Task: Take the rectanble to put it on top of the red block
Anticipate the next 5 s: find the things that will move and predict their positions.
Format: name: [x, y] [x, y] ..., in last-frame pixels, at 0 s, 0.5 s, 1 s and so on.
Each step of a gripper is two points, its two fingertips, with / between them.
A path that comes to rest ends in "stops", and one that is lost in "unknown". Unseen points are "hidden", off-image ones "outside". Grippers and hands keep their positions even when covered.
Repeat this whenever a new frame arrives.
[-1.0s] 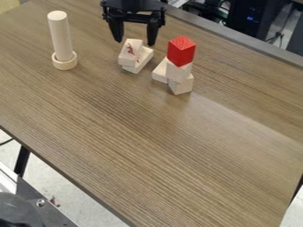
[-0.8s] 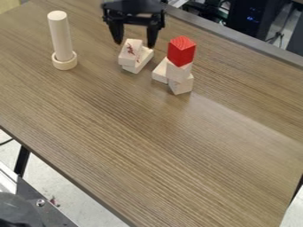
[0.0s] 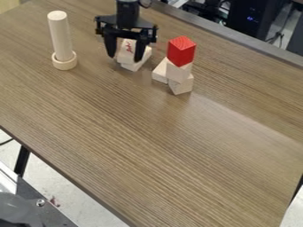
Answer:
rectangular wooden block with red marking: [127, 50] [130, 41] [143, 18] [152, 14] [160, 9] [169, 24] [177, 30] [184, 30] [181, 31] [173, 34] [170, 36]
black robot gripper: [112, 57]/[137, 61] [118, 48]/[140, 51] [131, 25]/[155, 26] [139, 20]/[165, 21] [148, 14]/[174, 17] [155, 30]/[180, 35] [163, 36]/[188, 42] [171, 37]/[195, 43] [167, 38]/[192, 44] [159, 41]/[183, 47] [156, 43]/[180, 49]

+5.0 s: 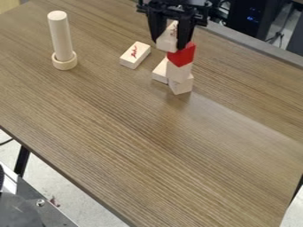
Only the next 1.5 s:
black robot gripper: [156, 43]/[180, 49] [157, 43]/[182, 48] [149, 38]/[185, 46] [147, 17]/[185, 18]

